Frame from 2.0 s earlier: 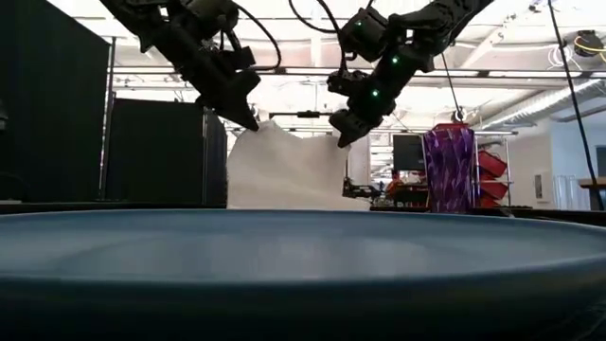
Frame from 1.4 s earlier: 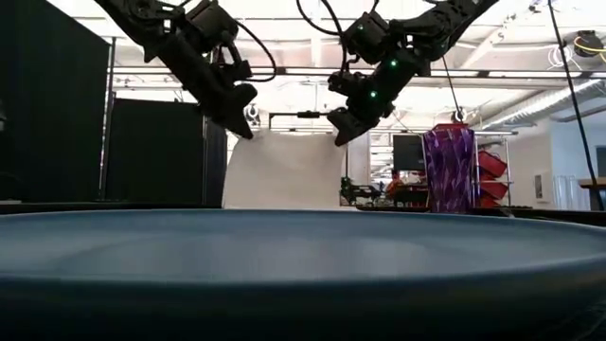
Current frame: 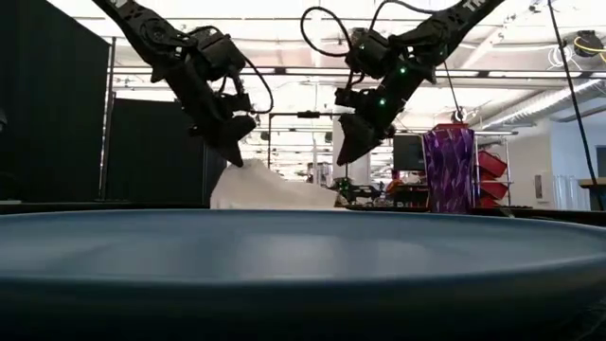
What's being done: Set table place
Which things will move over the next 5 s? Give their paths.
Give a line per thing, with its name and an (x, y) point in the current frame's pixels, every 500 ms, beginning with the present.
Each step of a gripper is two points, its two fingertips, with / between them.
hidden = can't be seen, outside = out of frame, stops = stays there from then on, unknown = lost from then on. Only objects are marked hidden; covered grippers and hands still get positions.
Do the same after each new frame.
white cloth napkin: (270, 193) (251, 201) (256, 186) (253, 170) (255, 204) stops
left gripper: (240, 168)/(243, 165) (224, 184)/(228, 181) (243, 151)/(246, 148) (209, 95)/(213, 92) (193, 101)/(196, 97) (216, 125)/(223, 120) (209, 154)/(216, 149) (202, 184)/(210, 178) (199, 207)/(207, 202) (213, 206)/(215, 200) (227, 205)/(224, 199)
right gripper: (339, 166)/(338, 161) (319, 212)/(317, 207) (322, 212)/(320, 208) (322, 212)/(320, 208) (322, 212)/(320, 208) (322, 212)/(320, 208) (322, 212)/(320, 208) (322, 212)/(320, 208) (321, 212)/(319, 208) (317, 212)/(315, 208) (312, 212)/(310, 208)

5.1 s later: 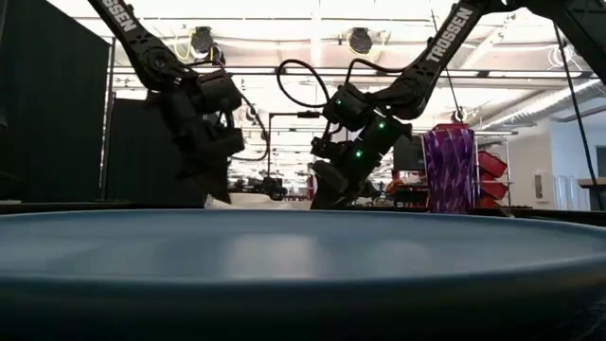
white cloth napkin: (255, 206) (255, 206) (255, 206) (255, 206) (253, 206) (251, 206) (249, 207) (245, 207) (241, 207) stops
left gripper: (230, 205)/(225, 199) (244, 200)/(244, 195) (255, 197)/(260, 192) (254, 199)/(260, 192) (256, 202)/(261, 196) (258, 205)/(262, 200) (260, 208)/(263, 205) (265, 185)/(270, 181) (259, 168)/(266, 163) (210, 171)/(224, 166) (193, 198)/(204, 192)
right gripper: (312, 212)/(310, 208) (312, 212)/(310, 208) (312, 212)/(310, 208) (312, 212)/(310, 208) (311, 212)/(309, 208) (311, 212)/(309, 208) (311, 212)/(309, 208) (308, 212)/(307, 208) (306, 212)/(304, 208) (302, 212)/(300, 208) (263, 188)/(262, 184)

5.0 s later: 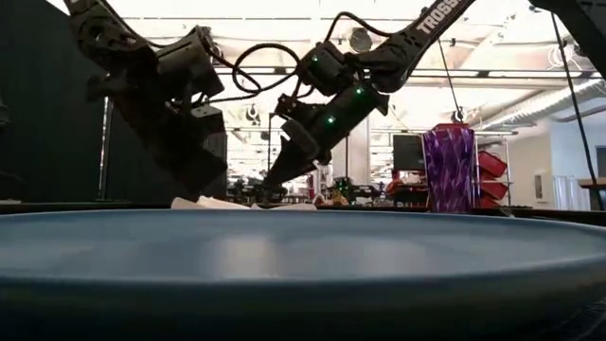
left gripper: (193, 198)/(204, 192) (213, 207)/(205, 199) (213, 207)/(207, 200) (212, 208)/(210, 202) (212, 209)/(212, 204) (205, 209)/(207, 204) (199, 209)/(201, 204) (192, 208)/(196, 205) (199, 207)/(202, 204) (206, 206)/(210, 202) (207, 206)/(211, 202)
right gripper: (263, 188)/(262, 184) (268, 183)/(268, 178) (274, 189)/(274, 184) (279, 195)/(280, 191) (285, 202)/(286, 197) (286, 200)/(289, 196) (288, 199)/(292, 195) (289, 197)/(295, 193) (262, 190)/(266, 187) (279, 208)/(276, 204) (285, 207)/(283, 202)

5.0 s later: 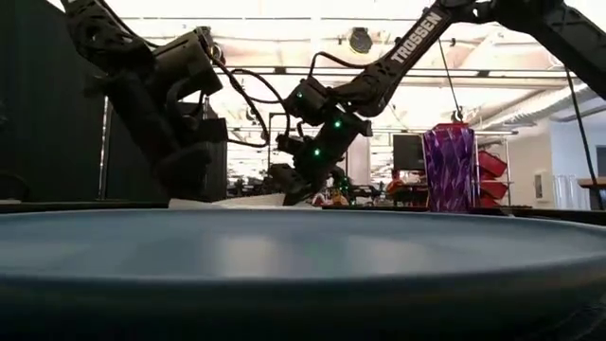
white cloth napkin: (246, 206) (268, 197) (264, 204) (264, 204) (264, 204) (265, 202) (271, 197) (274, 201) (266, 205) (265, 205) (259, 206)
left gripper: (207, 206)/(211, 202) (193, 206)/(198, 202) (191, 207)/(196, 203) (191, 207)/(196, 203) (191, 207)/(196, 203) (191, 207)/(196, 203) (191, 207)/(196, 203) (190, 208)/(195, 204) (187, 208)/(192, 205) (186, 208)/(191, 205) (179, 208)/(184, 205)
right gripper: (285, 207)/(283, 202) (306, 180)/(304, 176) (319, 185)/(323, 183) (287, 188)/(294, 191) (266, 199)/(273, 200) (282, 199)/(283, 195) (297, 177)/(295, 173) (311, 178)/(312, 176) (298, 175)/(312, 180) (307, 194)/(316, 195) (329, 207)/(336, 205)

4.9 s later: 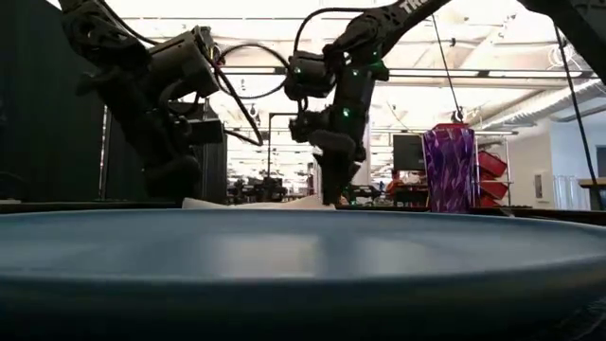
left gripper: (180, 208)/(185, 205) (176, 208)/(181, 205) (176, 208)/(181, 205) (176, 208)/(181, 205) (175, 208)/(180, 204) (177, 197)/(186, 193) (212, 172)/(220, 167) (219, 157)/(226, 151) (193, 152)/(201, 145) (209, 152)/(216, 146) (222, 158)/(229, 152)
right gripper: (326, 206)/(334, 204) (340, 214)/(344, 209) (326, 210)/(329, 207) (324, 214)/(328, 211) (324, 215)/(328, 212) (329, 213)/(331, 210) (332, 211)/(334, 207) (331, 210)/(333, 206) (330, 208)/(332, 205) (325, 207)/(326, 203) (320, 206)/(321, 202)

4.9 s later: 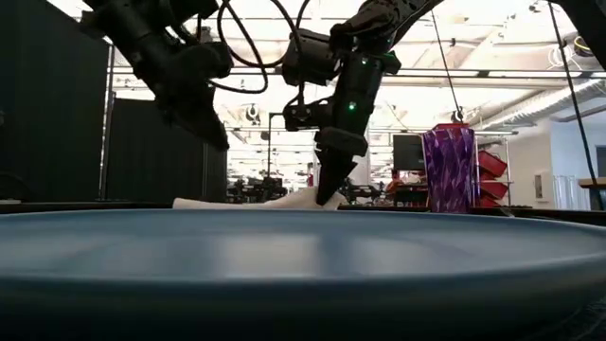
white cloth napkin: (265, 203) (265, 203) (265, 203) (265, 203) (267, 203) (271, 203) (280, 198) (289, 187) (287, 175) stops
blue plate: (276, 277) (276, 277) (276, 277) (276, 277) (276, 277) (267, 272) (254, 264) stops
left gripper: (222, 152)/(228, 147) (226, 179)/(232, 173) (225, 180)/(231, 173) (212, 195)/(216, 189) (199, 210)/(203, 203) (199, 215)/(205, 209) (219, 203)/(223, 198) (227, 185)/(232, 180) (236, 136)/(241, 133) (236, 142)/(241, 138) (238, 151)/(242, 147)
right gripper: (320, 206)/(321, 202) (320, 206)/(321, 202) (320, 206)/(321, 202) (321, 206)/(322, 202) (321, 206)/(322, 202) (326, 207)/(327, 203) (342, 203)/(343, 200) (339, 165)/(340, 161) (347, 168)/(348, 164) (345, 160)/(346, 156) (342, 161)/(343, 157)

